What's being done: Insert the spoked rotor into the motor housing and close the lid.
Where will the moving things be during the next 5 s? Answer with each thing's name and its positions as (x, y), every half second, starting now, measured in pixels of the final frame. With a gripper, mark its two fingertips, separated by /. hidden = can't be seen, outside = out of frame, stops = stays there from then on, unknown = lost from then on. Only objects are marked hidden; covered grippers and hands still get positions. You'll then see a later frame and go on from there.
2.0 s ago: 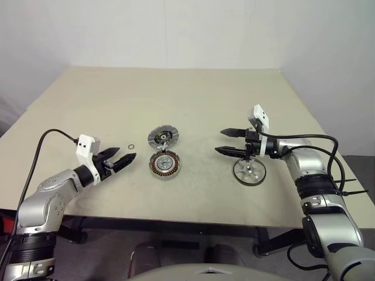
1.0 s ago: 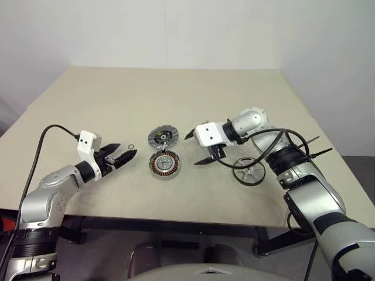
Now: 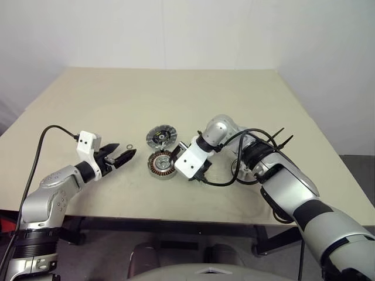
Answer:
motor housing with copper coils: (162, 164) (162, 164) (162, 164) (164, 160) (164, 152) (168, 143) (179, 138) (180, 139) (186, 142) (186, 139) (178, 147)
round grey motor lid: (161, 137) (161, 137) (161, 137) (170, 132) (174, 127) (177, 118) (187, 117) (185, 115) (186, 118) (184, 119) (180, 122)
right gripper: (169, 161)/(188, 180) (168, 160)/(186, 178) (170, 163)/(181, 172) (174, 161)/(179, 166) (174, 154)/(179, 160) (176, 146)/(182, 152) (188, 140)/(193, 146) (192, 142)/(196, 148) (195, 144)/(199, 149) (197, 140)/(201, 146) (197, 136)/(211, 155)

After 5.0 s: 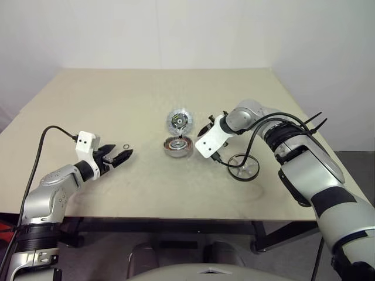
small metal washer: (126, 146) (126, 146) (126, 146) (126, 146) (126, 146) (126, 146) (126, 146) (129, 146) (130, 146) (129, 146) (135, 146)
left gripper: (116, 145)/(134, 149) (116, 146)/(133, 152) (115, 148)/(132, 154) (117, 136)/(135, 146) (121, 143)/(139, 151) (124, 143)/(137, 148) (124, 143)/(137, 148) (127, 144)/(135, 147) (128, 145)/(134, 147) (128, 145)/(133, 147) (134, 145)/(138, 147)
right gripper: (197, 136)/(211, 155) (184, 130)/(195, 148) (171, 124)/(179, 140) (171, 111)/(171, 124) (178, 109)/(180, 124) (180, 108)/(181, 123) (182, 105)/(182, 118) (183, 103)/(183, 117) (184, 105)/(183, 118) (185, 108)/(185, 121) (189, 113)/(189, 126)

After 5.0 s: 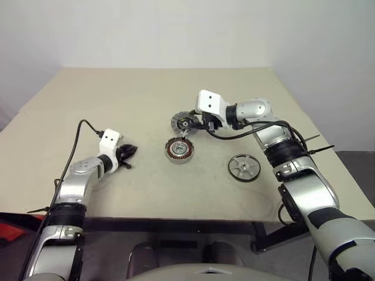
round grey motor lid: (185, 124) (189, 124) stops
small metal washer: (135, 146) hidden hidden hidden hidden hidden (187, 147) (186, 148) (186, 148) (186, 148) hidden
silver spoked rotor: (244, 168) (248, 170) stops
left gripper: (134, 145)/(138, 147) (151, 138)/(153, 140) (173, 135)/(175, 138) (189, 138)/(192, 141) (188, 145)/(190, 148) (189, 145)/(191, 148) (189, 139)/(192, 147) (178, 135)/(183, 139) (159, 142)/(166, 148) (149, 142)/(156, 146) (148, 141)/(155, 144)
right gripper: (189, 113)/(189, 126) (213, 138)/(213, 149) (214, 144)/(214, 156) (212, 141)/(213, 152) (211, 139)/(210, 150) (210, 137)/(209, 149) (209, 137)/(209, 149) (200, 136)/(200, 148) (191, 138)/(190, 147) (187, 140)/(186, 148) (185, 139)/(183, 147)

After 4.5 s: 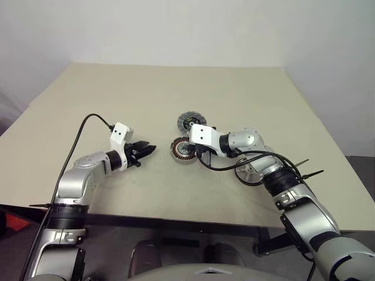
left gripper: (149, 142)/(156, 146) (148, 141)/(155, 144) (147, 139)/(154, 143) (147, 140)/(154, 143) (145, 139)/(152, 142) (144, 139)/(151, 142) (143, 139)/(150, 143) (143, 139)/(150, 142) (142, 138)/(149, 141) (138, 136)/(145, 139) (137, 135)/(144, 139)
right gripper: (187, 140)/(186, 148) (185, 139)/(183, 147) (182, 138)/(181, 147) (185, 138)/(184, 146) (183, 140)/(182, 148) (180, 140)/(179, 148) (182, 131)/(180, 139) (184, 134)/(183, 142) (185, 137)/(183, 145) (182, 139)/(180, 147) (182, 139)/(181, 147)

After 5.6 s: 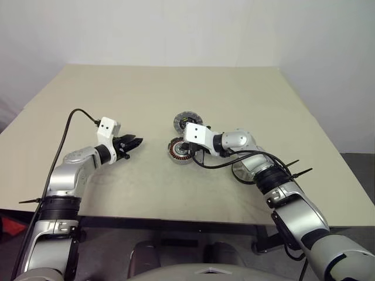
silver spoked rotor: (248, 170) (248, 170) (248, 170) (248, 170) (250, 171) (252, 171) (252, 171) (251, 171) (234, 167) (211, 154) (189, 139)
left gripper: (136, 135)/(143, 139) (135, 135)/(142, 138) (134, 135)/(142, 138) (134, 135)/(142, 138) (138, 135)/(145, 138) (142, 137)/(149, 140) (143, 140)/(150, 143) stops
right gripper: (182, 139)/(181, 147) (181, 140)/(180, 148) (180, 140)/(179, 148) (189, 134)/(187, 142) (218, 127)/(215, 137) (251, 129)/(246, 142) (271, 155)/(266, 163) (262, 170)/(257, 176) (242, 170)/(240, 173) (218, 156)/(217, 158) (195, 139)/(194, 142)

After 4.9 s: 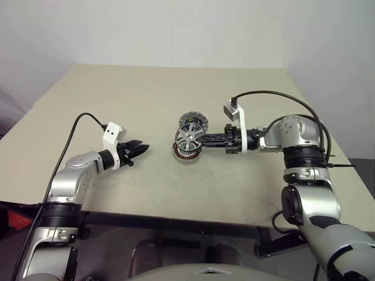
silver spoked rotor: (190, 138) (183, 145) (185, 145) (184, 146) (183, 145) (184, 145) (185, 145) (186, 148) stops
right gripper: (196, 138)/(195, 140) (188, 144)/(187, 147) (189, 144)/(187, 146) (187, 146)/(186, 148) (187, 142)/(187, 145) (188, 138)/(189, 141) (189, 134)/(192, 139) (193, 128)/(194, 131) (193, 133)/(193, 136) (194, 142)/(191, 147) (189, 144)/(186, 148)

